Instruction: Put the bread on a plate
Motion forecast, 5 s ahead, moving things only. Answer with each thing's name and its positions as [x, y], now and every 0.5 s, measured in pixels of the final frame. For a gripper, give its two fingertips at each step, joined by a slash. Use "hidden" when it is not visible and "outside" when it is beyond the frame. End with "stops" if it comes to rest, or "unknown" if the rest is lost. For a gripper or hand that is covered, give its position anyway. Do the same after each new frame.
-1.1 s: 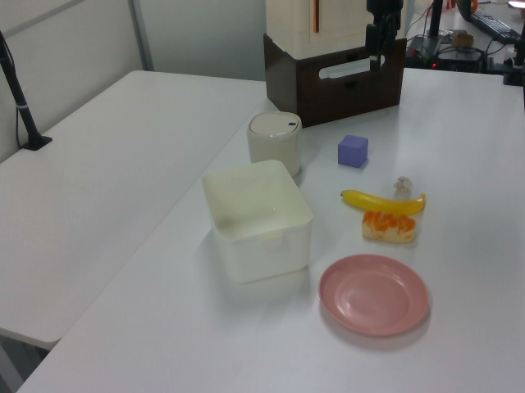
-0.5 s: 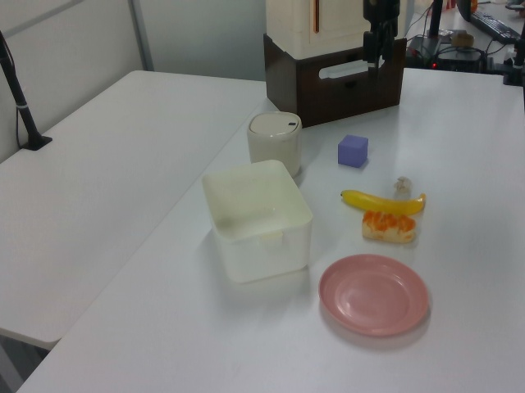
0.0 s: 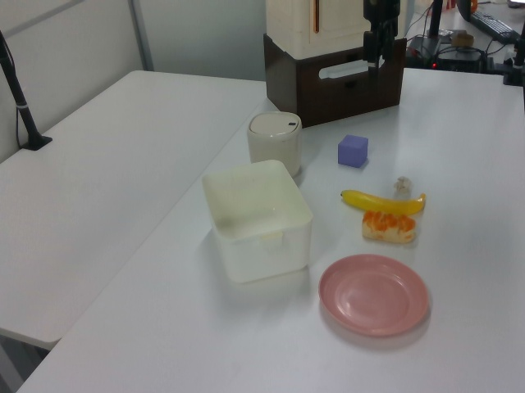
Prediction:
bread roll with orange topping: [389, 227] [389, 227] [389, 227] [389, 227] [389, 227] [388, 226] [382, 233] [374, 271] [370, 283] stops
gripper: [387, 60]/[374, 76] [387, 71]/[375, 87] [385, 112]/[375, 129] [385, 169]/[375, 189] [387, 210]/[378, 232] [384, 226]/[378, 241] [376, 213]/[370, 227] [384, 240]/[375, 263] [383, 232]/[371, 260] [382, 119]/[368, 139] [395, 60]/[380, 76]

